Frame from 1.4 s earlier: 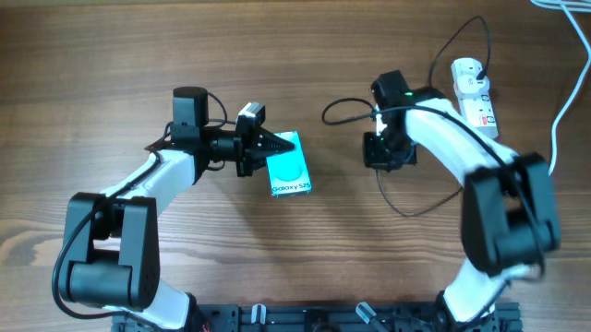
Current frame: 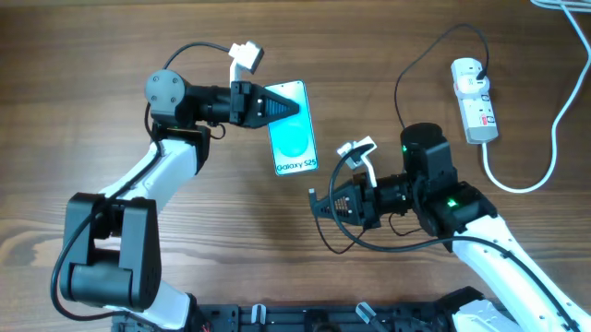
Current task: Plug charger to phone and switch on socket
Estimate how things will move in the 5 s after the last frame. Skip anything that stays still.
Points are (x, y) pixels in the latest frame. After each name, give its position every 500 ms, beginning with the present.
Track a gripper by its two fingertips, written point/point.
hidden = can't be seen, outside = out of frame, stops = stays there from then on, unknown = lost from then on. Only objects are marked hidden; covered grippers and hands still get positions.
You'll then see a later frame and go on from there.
robot's left gripper: (298, 110)/(298, 110) (304, 115)/(304, 115) stops
robot's right gripper: (314, 210)/(314, 210) (312, 202)/(312, 202) (307, 205)/(307, 204) (305, 198)/(305, 198) stops

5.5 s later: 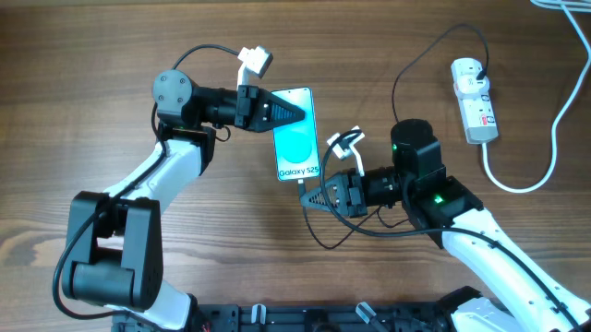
Galaxy S25 phone with turquoise screen: (295, 134) (298, 135) (300, 137) (300, 139) (293, 141) (271, 128) (273, 129) (278, 133) (283, 137) (286, 144) (286, 148)
robot's left gripper: (303, 116)/(303, 116) (307, 119)/(307, 119) (309, 120)/(309, 120) (309, 122)/(309, 122) (298, 122)/(298, 122) (276, 110)/(276, 110) (282, 113)/(282, 114) (287, 116)/(287, 116) (288, 117)/(288, 117) (294, 131)/(294, 131) (294, 132)/(294, 132)
robot's right gripper: (302, 201)/(302, 201) (302, 201)/(302, 201) (305, 200)/(305, 200) (306, 202)/(306, 201) (306, 198)/(308, 195) (288, 201)/(293, 195) (288, 190)/(292, 187) (287, 191)/(292, 186) (288, 191)/(288, 191) (292, 204)/(292, 203) (292, 204)/(292, 203)

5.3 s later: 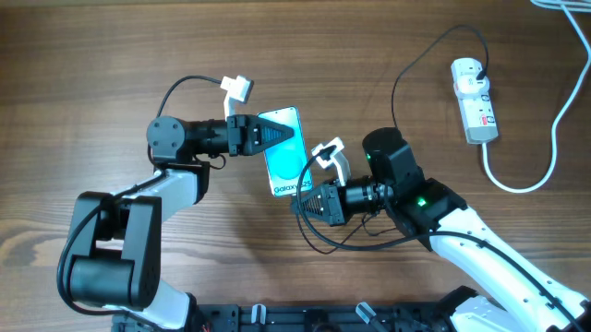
Galaxy S25 phone with turquoise screen: (285, 151) (288, 157) (290, 128) (323, 83) (322, 112) (314, 142) stops
black charger cable: (396, 145) (397, 146) (396, 136) (407, 115) (408, 125) (406, 136) stops
robot's left gripper: (294, 135)/(294, 135) (297, 138)/(297, 138) (301, 116)/(301, 117) (323, 48)/(323, 48) (333, 113)/(334, 113) (322, 129)/(322, 129) (320, 133)/(323, 131) (314, 134)/(319, 132) (307, 133)/(312, 131) (284, 131)/(291, 128) (207, 113)/(230, 116)
robot's right gripper: (292, 205)/(293, 205) (292, 211)/(297, 209) (311, 185)/(338, 176) (373, 201)/(411, 192) (383, 203)/(424, 200) (383, 203)/(424, 203) (383, 205)/(427, 206) (384, 205)/(429, 206) (387, 204)/(431, 207) (387, 203)/(431, 206) (402, 189)/(443, 194)

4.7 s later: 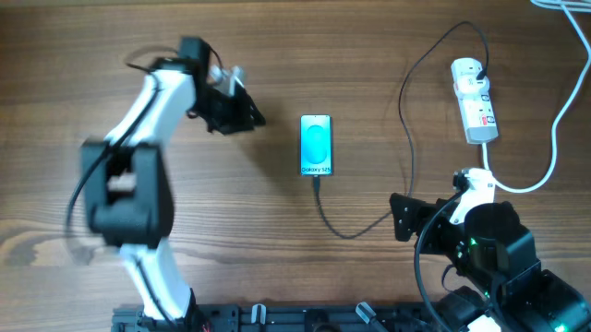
robot's left gripper: (256, 126)/(265, 123) (163, 167)/(221, 185) (140, 278)/(198, 292) (149, 294)/(213, 307) (148, 201)/(204, 211) (177, 178)/(224, 188) (184, 183)/(231, 198) (181, 177)/(230, 191) stops
robot's right gripper: (394, 197)/(436, 201) (404, 186)/(447, 193) (402, 188)/(449, 196) (405, 199)/(453, 208) (405, 193)/(451, 205) (405, 191)/(449, 207) (414, 185)/(458, 203) (423, 184)/(460, 208) (472, 172)/(472, 172) (488, 137)/(488, 137) (502, 97)/(502, 98)

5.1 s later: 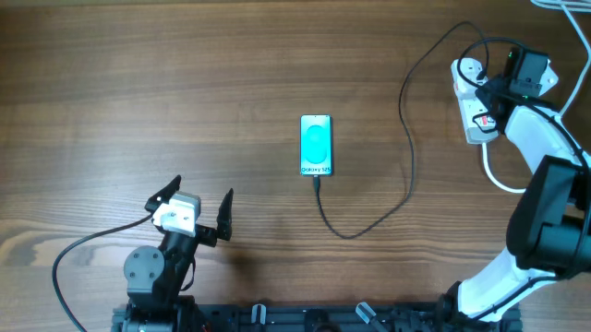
robot's right gripper: (502, 96)/(502, 96) (500, 89)/(500, 89) (491, 92)/(491, 92) (488, 93)/(488, 94) (484, 97)/(484, 97) (475, 106)/(475, 106) (528, 114)/(529, 114) (513, 218)/(565, 240) (508, 199)/(568, 219) (452, 162)/(501, 165) (441, 164)/(485, 171)

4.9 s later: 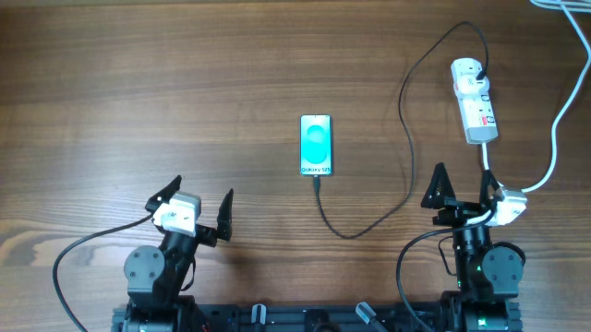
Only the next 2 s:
robot's left gripper: (182, 178)/(230, 190) (182, 178)/(230, 190) (181, 177)/(229, 190) (164, 174)/(215, 180) (163, 174)/(213, 179)

